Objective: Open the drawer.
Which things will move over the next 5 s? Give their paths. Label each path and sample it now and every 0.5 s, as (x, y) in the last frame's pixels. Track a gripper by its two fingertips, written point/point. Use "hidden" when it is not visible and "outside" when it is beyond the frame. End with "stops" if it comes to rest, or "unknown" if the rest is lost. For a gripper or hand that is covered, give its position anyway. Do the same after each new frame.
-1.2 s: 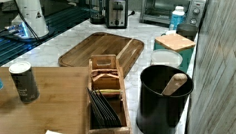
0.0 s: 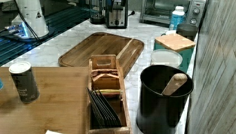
black robot gripper: (118, 9)/(117, 2) (111, 15)/(110, 7) (104, 21)/(104, 13) (94, 28)/(96, 19) (78, 37)/(82, 28) (70, 48)/(76, 38) (70, 59)/(75, 49) (69, 69)/(74, 58) (68, 71)/(71, 63) (66, 73)/(68, 69) (63, 69)/(65, 66)

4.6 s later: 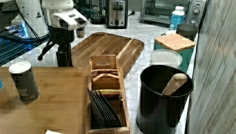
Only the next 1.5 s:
wooden drawer: hidden (53, 97) (56, 86) (59, 74)
black robot gripper: (66, 73)/(67, 70) (63, 68)/(65, 65) (65, 58)/(72, 54) (69, 48)/(80, 43)

